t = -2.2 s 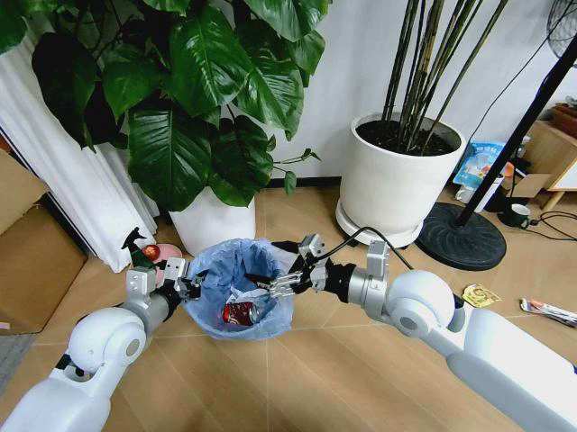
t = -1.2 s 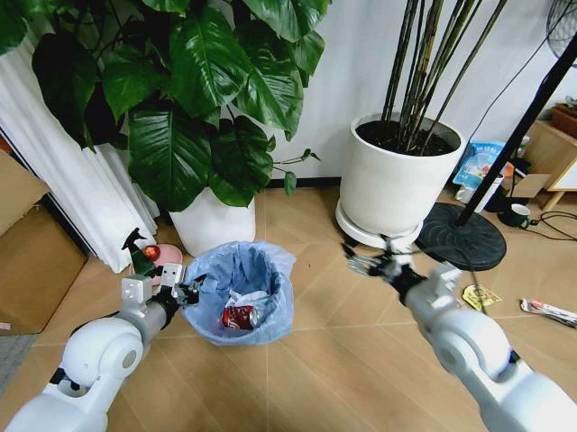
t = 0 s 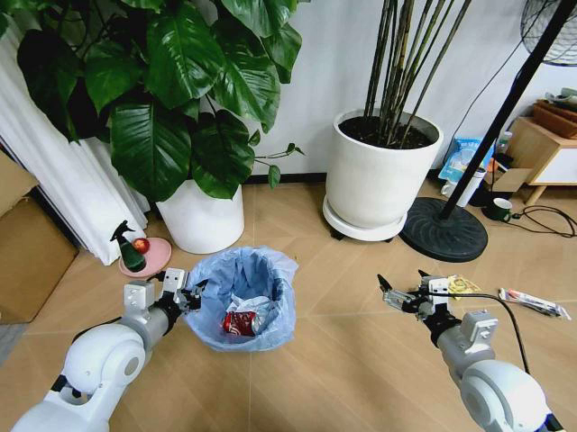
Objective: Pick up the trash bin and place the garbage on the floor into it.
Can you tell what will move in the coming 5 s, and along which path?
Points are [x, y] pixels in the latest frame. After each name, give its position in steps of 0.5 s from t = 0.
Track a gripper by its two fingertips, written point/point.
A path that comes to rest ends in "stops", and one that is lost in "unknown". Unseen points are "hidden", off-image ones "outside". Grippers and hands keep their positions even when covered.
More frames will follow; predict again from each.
trash bin with blue liner: [240, 299] [240, 299] [242, 300] [243, 300] [243, 301] [245, 304] stops
red soda can: [242, 324] [242, 324] [243, 325] [244, 325] [243, 327] stops
white plastic cup lid: hidden hidden [415, 352] [355, 339] stops
crumpled paper ball: hidden [400, 280] [347, 267] [302, 259] stops
yellow snack wrapper: [461, 286] [434, 268] [384, 258] [340, 250] stops
robot's left gripper: [206, 283]/[206, 283] [206, 283]/[206, 283] [207, 284]/[207, 284] [208, 284]/[208, 284] [208, 285]/[208, 285] [210, 289]/[210, 289] stops
robot's right gripper: [416, 271]/[381, 276] [413, 272]/[378, 277] [409, 272]/[375, 276] [415, 274]/[380, 278] [449, 313]/[411, 312] [485, 357]/[446, 359] [502, 416]/[465, 424] [483, 419]/[450, 426] [456, 411]/[435, 415] [445, 412]/[440, 413] [448, 407]/[446, 408]

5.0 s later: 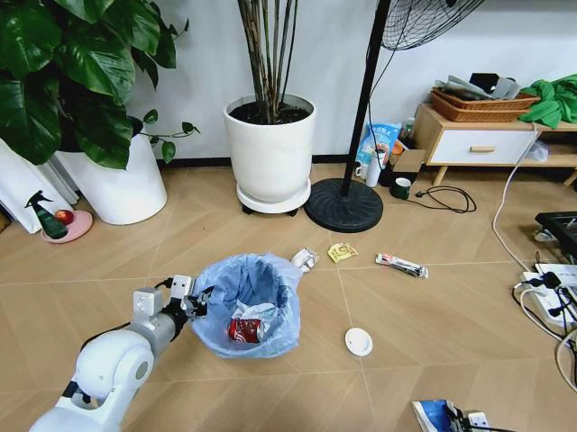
flattened blue paper cup: [436, 417] [446, 350] [385, 246] [326, 258] [268, 269] [260, 294] stops
robot's right gripper: [448, 407]/[446, 408] [458, 327]/[456, 327] [398, 230]/[396, 231] [303, 212]/[302, 213] [259, 239]/[258, 241] [263, 253]/[257, 264] [273, 238]/[256, 268] [317, 216]/[293, 239] [386, 246]/[361, 256] [409, 321]/[383, 329] [391, 324]/[366, 333]

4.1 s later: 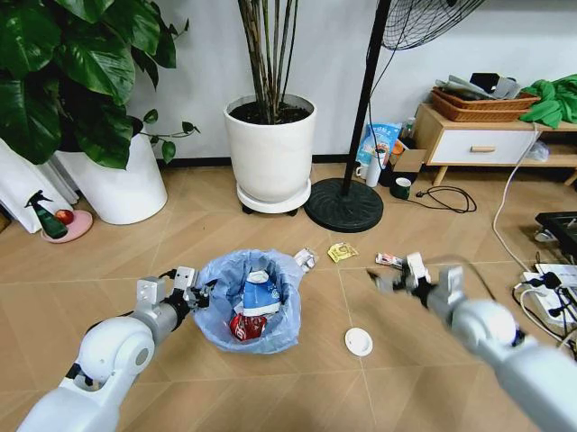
white plastic cup lid: [358, 341] [358, 341] [358, 341] [358, 340] [357, 338] [356, 337] [357, 337] [360, 318] [366, 270] [331, 240] [270, 254]
robot's right gripper: [395, 263]/[369, 271] [407, 325]/[381, 333] [387, 325]/[362, 334] [378, 328]/[354, 337] [373, 329]/[351, 336] [367, 331]/[357, 334] [362, 334]/[362, 334] [364, 324]/[364, 324] [378, 276]/[378, 276] [328, 215]/[328, 215] [267, 238]/[267, 238]

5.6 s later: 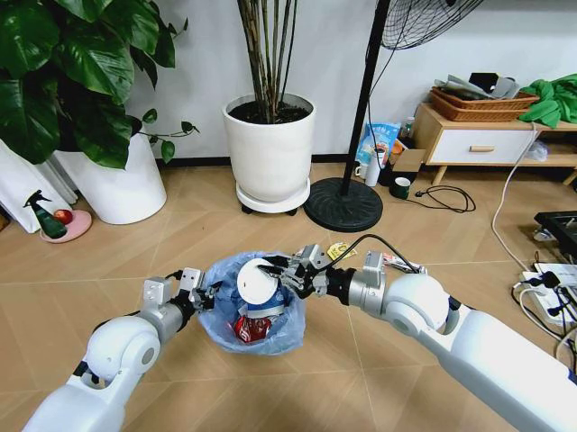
white plastic cup lid: [258, 281] [263, 300] [267, 316] stops
crumpled paper ball: hidden hidden [304, 260] [304, 260] [304, 260] [301, 260] [288, 261] [288, 264] hidden hidden hidden
yellow snack wrapper: [342, 252] hidden hidden hidden [340, 252] [337, 252] [326, 253] [328, 260] [329, 272] [332, 285] [335, 297]
robot's right gripper: [265, 262]/[262, 267] [277, 245]/[262, 266] [321, 211]/[292, 229] [411, 228]/[375, 237] [438, 250]/[399, 254] [432, 249]/[394, 253] [427, 252]/[390, 256] [426, 254]/[389, 258] [425, 255]/[388, 259] [422, 256]/[386, 260] [420, 251]/[384, 257]

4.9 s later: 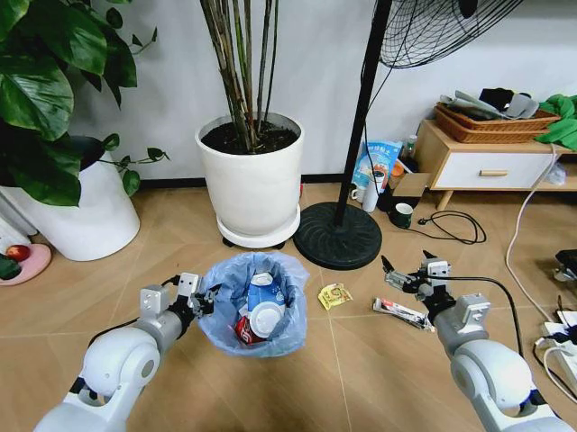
trash bin with blue liner: [252, 304] [249, 303] [247, 296] [244, 285] [236, 270] [233, 266] [233, 262] [235, 263] [235, 264] [236, 264] [239, 268]
red soda can: [252, 329] [248, 329] [246, 322] [243, 310] [237, 295] [235, 291] [236, 289] [237, 290] [237, 290] [238, 291] [239, 295]
flattened blue paper cup: [265, 295] [262, 294] [260, 287] [257, 277] [249, 264] [246, 259] [247, 257] [248, 257] [249, 257] [249, 258] [252, 262]
white plastic cup lid: [267, 320] [263, 319] [261, 312] [256, 302] [247, 288] [242, 285] [242, 283] [243, 284] [243, 284] [244, 285] [246, 290]
crumpled paper ball: hidden hidden hidden hidden [288, 319] [288, 319] [287, 318] [285, 318] [285, 318] [303, 306] [320, 267]
robot's left gripper: [219, 287]/[219, 287] [217, 287]/[217, 287] [216, 277]/[216, 277] [213, 272]/[213, 272] [204, 256]/[204, 256] [200, 252]/[200, 252] [201, 250]/[201, 250] [202, 251]/[202, 251] stops
robot's right gripper: [421, 252]/[385, 257] [405, 261]/[373, 271] [381, 277]/[360, 294] [348, 299]/[332, 320] [319, 300]/[304, 321] [294, 295]/[278, 315] [295, 302]/[280, 320] [292, 307]/[285, 314] [289, 311]/[288, 312] [296, 305]/[296, 305] [337, 263]/[337, 264]

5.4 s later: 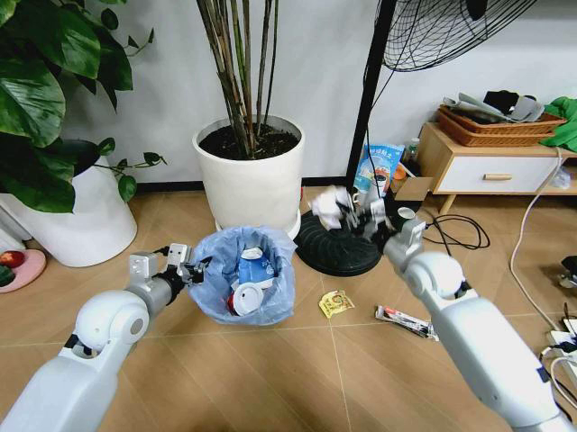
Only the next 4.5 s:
trash bin with blue liner: [242, 275] [254, 276] [257, 273] [257, 270] [251, 268] [245, 267] [249, 265] [253, 263] stops
red soda can: [242, 302] [258, 302] [261, 296] [261, 294] hidden hidden hidden hidden hidden hidden
flattened blue paper cup: [255, 269] [268, 271] [271, 266] [272, 264] [265, 262] [259, 260] [263, 258] [266, 257] stops
crumpled paper ball: [330, 207] [286, 203] [260, 235] [270, 279] [254, 288] [248, 286] [251, 284] [255, 283] stops
robot's left gripper: [210, 260]/[210, 260] [223, 260]/[223, 260] [226, 255]/[226, 255] [228, 253]/[228, 253] [220, 251]/[220, 251] [213, 252]/[213, 252] [217, 249]/[217, 249] [220, 248]/[220, 248] stops
robot's right gripper: [339, 200]/[338, 200] [296, 197]/[295, 197] [272, 225]/[270, 228] [282, 217]/[266, 236] [336, 207]/[310, 225] [375, 251]/[349, 261] [365, 303]/[341, 311] [345, 312]/[322, 318] [344, 306]/[322, 312] [340, 302]/[325, 306]

